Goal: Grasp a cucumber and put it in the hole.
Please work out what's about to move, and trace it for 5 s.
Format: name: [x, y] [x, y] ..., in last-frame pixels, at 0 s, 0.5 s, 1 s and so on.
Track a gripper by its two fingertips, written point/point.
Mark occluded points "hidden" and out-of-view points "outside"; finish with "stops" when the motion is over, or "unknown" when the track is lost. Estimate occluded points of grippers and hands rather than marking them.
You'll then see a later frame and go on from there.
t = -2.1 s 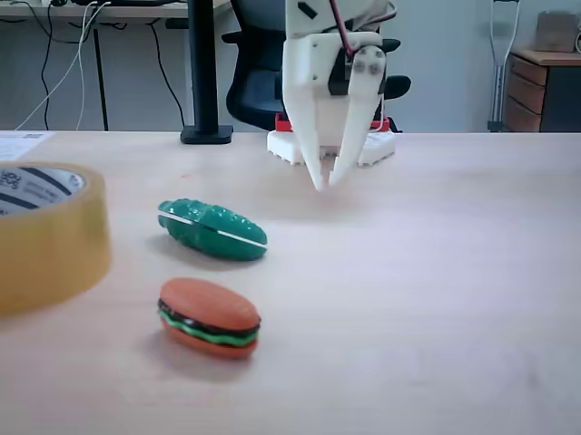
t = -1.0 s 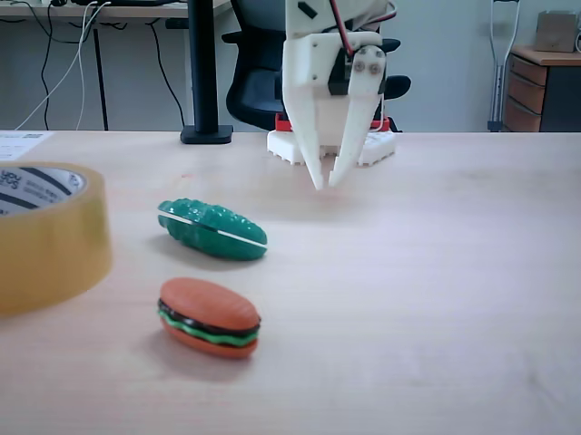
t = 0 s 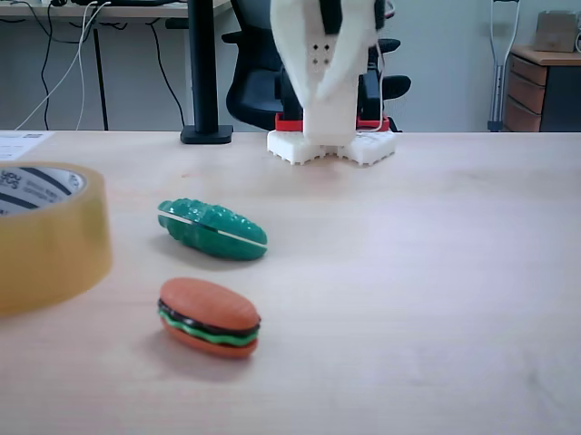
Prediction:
gripper: [312, 114]/[312, 114] outside outside [239, 109]/[321, 137] [227, 191]/[302, 200] [187, 237]/[265, 237] [176, 254]/[233, 249] [203, 250]/[220, 246] [197, 235]/[215, 232] [160, 185]/[183, 188] [152, 152]/[229, 164]

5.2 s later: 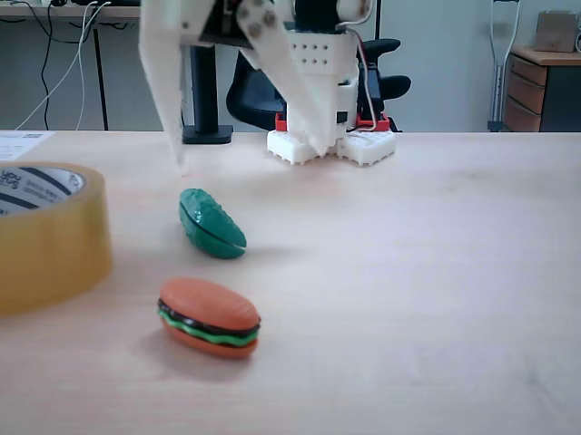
green toy cucumber: [212, 224] [220, 217] [232, 210] [236, 208] [239, 206] [234, 201] [234, 185] [221, 141] [121, 89] [55, 154] [3, 207]
gripper: [183, 162]/[277, 174] [207, 198]/[308, 206] [195, 229]/[290, 237] [198, 233]/[272, 233] [201, 226]/[253, 227] [220, 224]/[237, 222] [226, 210]/[242, 208] [210, 172]/[227, 173] [120, 127]/[140, 131] outside/[11, 153] outside/[84, 156]

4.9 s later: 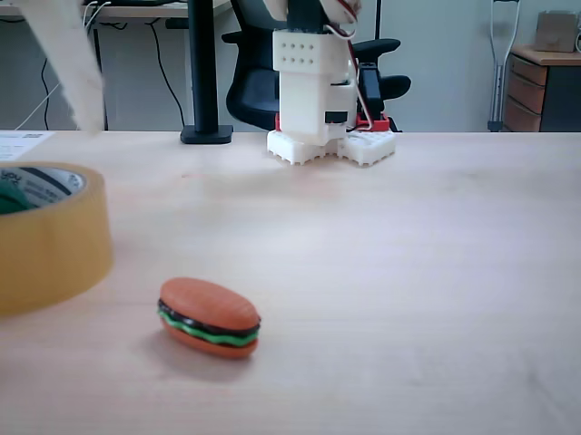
gripper: outside/[56, 156] outside/[104, 154] outside/[102, 77] outside outside/[314, 4] [263, 65]/[317, 70] [275, 104]/[294, 106] [278, 151]/[295, 153] [279, 175]/[284, 176] [291, 178]/[292, 179] [291, 179]/[292, 179]

